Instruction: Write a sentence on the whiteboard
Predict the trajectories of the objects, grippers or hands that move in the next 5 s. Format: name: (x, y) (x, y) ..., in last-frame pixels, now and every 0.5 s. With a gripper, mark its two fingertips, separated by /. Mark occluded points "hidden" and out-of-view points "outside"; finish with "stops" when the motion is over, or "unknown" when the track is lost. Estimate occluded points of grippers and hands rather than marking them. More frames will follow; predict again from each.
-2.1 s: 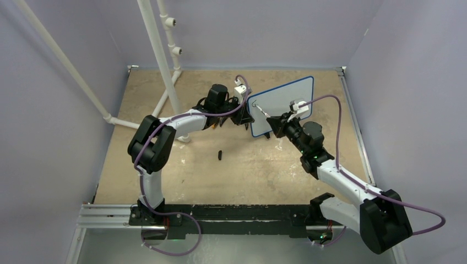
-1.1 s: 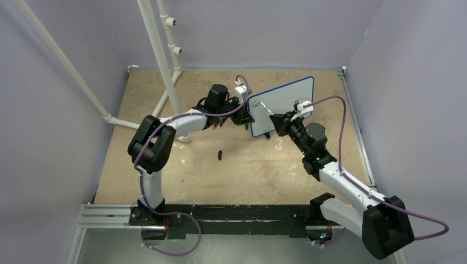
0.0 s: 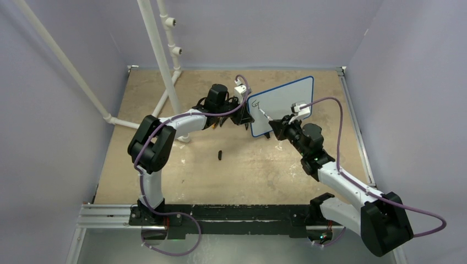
white marker: (269, 119) (274, 117) (275, 115) stops
robot's right gripper: (271, 120)/(271, 120) (274, 118)/(275, 118) (275, 116)/(276, 116) (274, 114)/(275, 114) (272, 115)/(273, 115) (273, 116)/(274, 116) (274, 116)/(275, 116) stops

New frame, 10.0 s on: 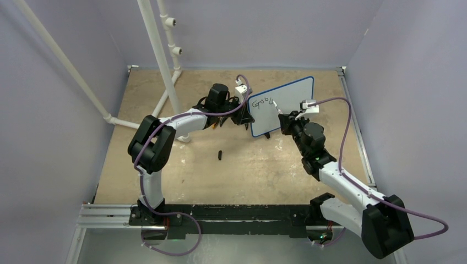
white marker: (281, 113) (280, 111) (279, 107) (279, 109) (280, 112) (284, 112) (291, 111) (298, 110) (310, 109) stops
robot's left gripper: (254, 120)/(255, 121) (254, 120)/(255, 121) (254, 120)/(255, 121) (254, 120)/(255, 121) (254, 120)/(255, 121) (254, 120)/(255, 121) (251, 118)/(256, 123) (239, 119)/(248, 125) (263, 138)/(274, 141) stops
robot's right gripper: (281, 114)/(281, 114) (281, 112)/(281, 112) (279, 108)/(280, 108) (279, 109)/(280, 109) (281, 113)/(281, 113) (283, 115)/(283, 115) (293, 112)/(294, 112) (298, 113)/(299, 113) (310, 112)/(311, 112) stops

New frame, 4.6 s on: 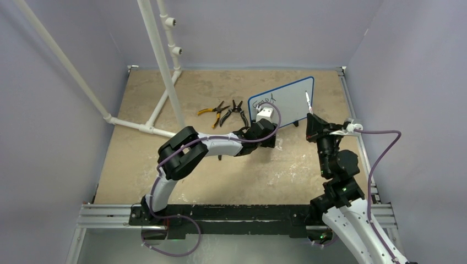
blue-framed whiteboard: (282, 106) (281, 105) (281, 104) (281, 103) (282, 105) (272, 110) (264, 117) (263, 122) stops
white marker: (310, 109) (309, 109) (308, 109) (305, 109) (305, 109) (306, 108) (307, 108) (307, 108) (307, 108) (301, 111) (289, 118)
black-handled pliers: (235, 114) (235, 114) (235, 114) (235, 114) (235, 114) (231, 115) (227, 117) stops
robot's left gripper: (264, 136)/(275, 139) (261, 135)/(273, 137) (260, 130)/(269, 131) (258, 127)/(263, 128) (256, 125)/(259, 126) (249, 130)/(251, 130) (243, 142)/(246, 142) (242, 148)/(246, 147) (235, 149)/(249, 149) (229, 123)/(245, 126) (224, 101)/(239, 107)
robot's right gripper: (310, 113)/(311, 113) (309, 113)/(310, 113) (308, 113)/(309, 113) (306, 113)/(306, 113) (306, 113)/(306, 113) (306, 112)/(307, 112) (307, 111)/(308, 111) (308, 111)/(308, 111) (309, 111)/(309, 112) (303, 113)/(303, 113) (287, 121)/(288, 120)

